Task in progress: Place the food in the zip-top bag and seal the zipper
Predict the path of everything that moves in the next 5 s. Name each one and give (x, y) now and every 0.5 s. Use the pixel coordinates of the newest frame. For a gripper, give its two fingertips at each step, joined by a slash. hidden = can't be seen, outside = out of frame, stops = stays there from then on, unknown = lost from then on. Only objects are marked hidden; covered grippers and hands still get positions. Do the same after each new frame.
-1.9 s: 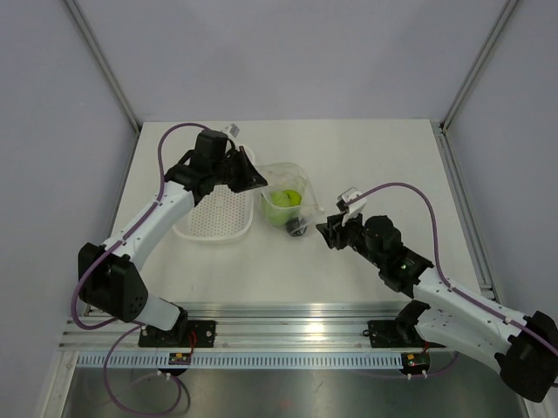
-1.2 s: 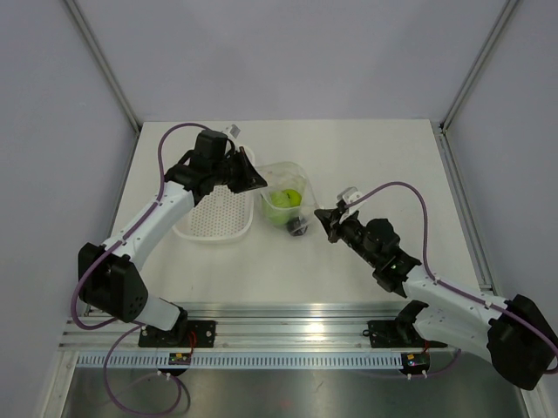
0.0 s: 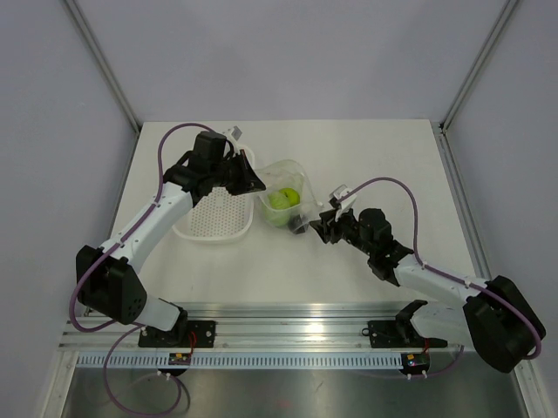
clear zip-top bag: (287, 196) (287, 196) (288, 206) (295, 217) (298, 223) (298, 224) (298, 224) stops
green cabbage: (278, 209) (281, 211) (284, 218) (289, 227) (293, 234) (292, 234) (292, 234) (292, 234) (291, 235) (287, 233) (287, 234)
green apple: (289, 199) (290, 199) (295, 203) (298, 211) (300, 217) hidden hidden hidden hidden (302, 216) (303, 217)
dark purple fruit: (298, 224) (303, 223) (311, 222) (317, 223) (319, 225) (319, 227) (319, 227) (319, 227) (318, 229) stops
robot's left gripper: (265, 187)/(265, 187) (265, 187)/(265, 187) (245, 177)/(267, 179) (284, 173)/(293, 201) (307, 202)/(310, 228) (314, 206)/(317, 225) (314, 215)/(316, 225) (315, 217)/(316, 224) (315, 222)/(315, 223) (307, 217)/(307, 217) (307, 219)/(307, 220)
robot's right gripper: (311, 221)/(320, 214) (312, 208)/(312, 208) (315, 210)/(315, 210) (314, 216)/(314, 216) (313, 217)/(313, 217) (313, 218)/(313, 218) (313, 218)/(313, 218) (313, 219)/(313, 219) (312, 224)/(314, 220) (311, 226)/(312, 221) (308, 221)/(310, 217)

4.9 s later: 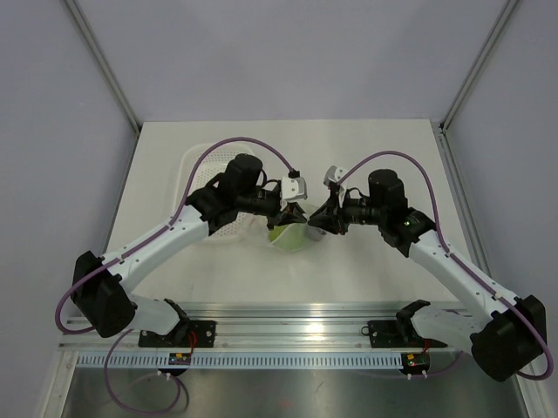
clear zip-top bag: (294, 225) (294, 225) (294, 225) (294, 227) (296, 229) (300, 229) (304, 225) (308, 215) (317, 207) (320, 202) (320, 175)
green cabbage: (287, 234) (287, 234) (286, 234) (286, 235) (290, 237) (296, 237) (299, 233) (303, 224) (312, 217) (315, 213) (316, 187)
green apple: (303, 217) (303, 217) (303, 217) (303, 218) (303, 220) (306, 222) (308, 219) (307, 213) (310, 208) (311, 205) (308, 177)
dark purple fruit: (316, 231) (316, 231) (315, 231) (315, 232) (319, 233) (325, 232) (326, 226) (329, 216) (338, 209) (340, 204) (339, 176)
robot's left gripper: (307, 219)/(307, 220) (307, 220)/(307, 221) (307, 220)/(307, 221) (307, 218)/(307, 219) (307, 219)/(307, 219) (306, 215)/(306, 216) (301, 214)/(301, 215) (291, 211)/(291, 212) (276, 217)/(276, 218) (273, 217)/(273, 218) (284, 182)/(285, 183)
robot's right gripper: (309, 222)/(310, 218) (310, 219)/(311, 215) (316, 224)/(319, 213) (306, 224)/(308, 216) (307, 218)/(307, 218) (313, 213)/(313, 213) (319, 200)/(319, 200) (330, 185)/(330, 185) (352, 174)/(352, 174) (353, 170)/(353, 170) (357, 136)/(357, 136)

